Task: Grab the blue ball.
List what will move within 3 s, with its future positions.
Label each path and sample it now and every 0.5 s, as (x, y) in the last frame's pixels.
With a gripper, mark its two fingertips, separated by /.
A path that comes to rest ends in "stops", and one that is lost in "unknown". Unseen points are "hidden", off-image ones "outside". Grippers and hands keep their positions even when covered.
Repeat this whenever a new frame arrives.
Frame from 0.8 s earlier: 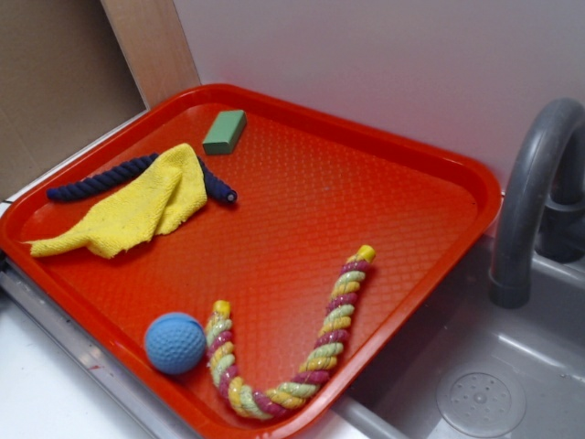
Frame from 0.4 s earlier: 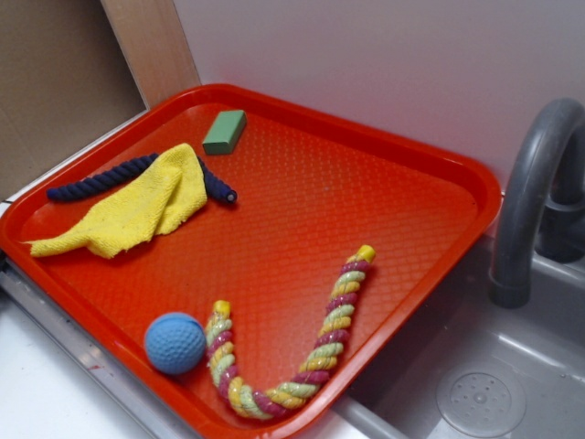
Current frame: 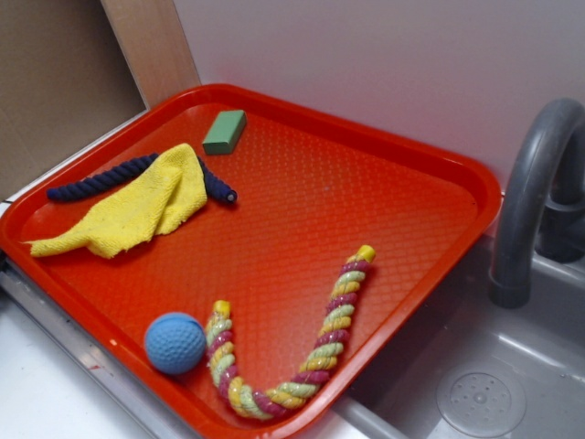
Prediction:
robot's right gripper: outside (10, 101)/(30, 106) (78, 223)/(92, 247) (124, 323)/(145, 367) (156, 350)/(179, 399) (171, 360)/(191, 399) (156, 313)/(170, 337)

